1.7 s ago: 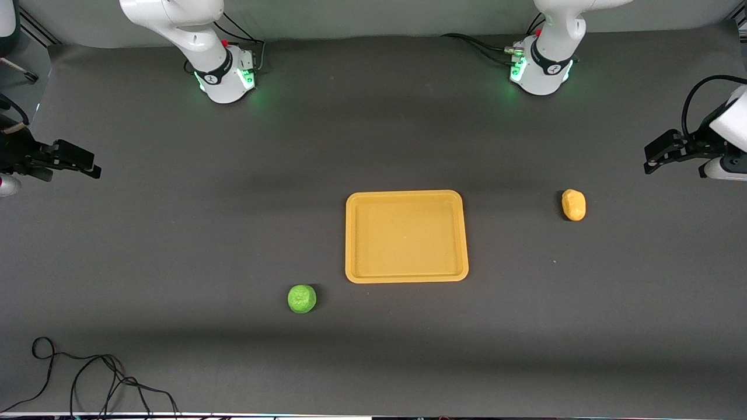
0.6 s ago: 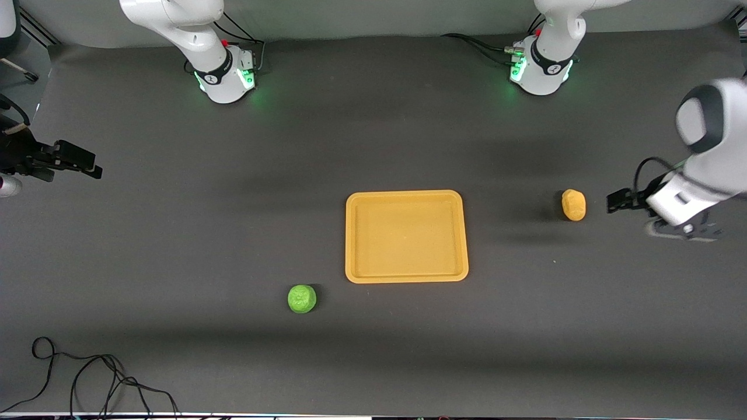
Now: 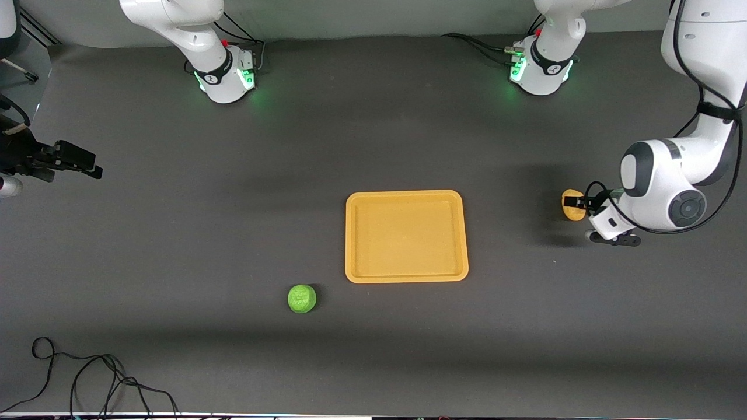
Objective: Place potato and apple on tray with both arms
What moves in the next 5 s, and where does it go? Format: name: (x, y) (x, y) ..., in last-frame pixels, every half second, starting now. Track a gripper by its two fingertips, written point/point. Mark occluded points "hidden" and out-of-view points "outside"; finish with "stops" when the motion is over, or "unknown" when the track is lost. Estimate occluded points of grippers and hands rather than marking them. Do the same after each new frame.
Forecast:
yellow potato: (573, 205) (571, 207) (566, 209) (455, 217) (447, 224) (446, 231) stops
green apple: (301, 299) (301, 299) (301, 299) (301, 299) (301, 299) (301, 299) (301, 299) (301, 299) (301, 299) (301, 299) (267, 273)
robot's left gripper: (568, 202)/(598, 205) (568, 199)/(584, 201) (557, 208)/(576, 208) (449, 216)/(467, 217) (442, 220)/(460, 220) (440, 227)/(457, 227) (437, 230)/(465, 231) (487, 229)/(525, 228) (598, 202)/(645, 204) (652, 169)/(704, 171) (651, 169)/(703, 171)
robot's right gripper: (55, 177)/(99, 174) (55, 177)/(99, 175) (55, 177)/(99, 175) (55, 179)/(99, 177) (111, 209)/(156, 205) (218, 248)/(262, 248) (247, 278)/(287, 278) (274, 304)/(309, 305) (282, 304)/(314, 305) (288, 305)/(309, 306) (255, 286)/(280, 287)

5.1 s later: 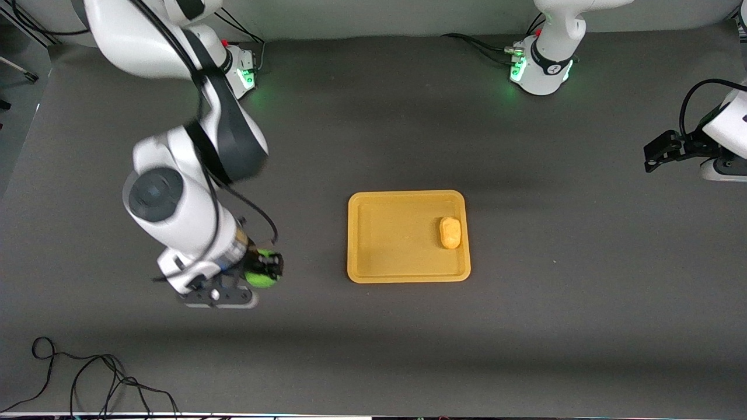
green apple: (261, 270) (295, 208) (393, 177) hidden hidden (403, 231) stops
robot's right gripper: (247, 276)/(273, 277) (277, 210)/(305, 209) (378, 182)/(405, 182) (399, 215)/(420, 215) (393, 235)/(413, 235) (390, 232)/(423, 233) (354, 173)/(397, 176) (180, 183)/(230, 181) (50, 173)/(100, 171) (35, 174)/(81, 173) (43, 175)/(88, 173)

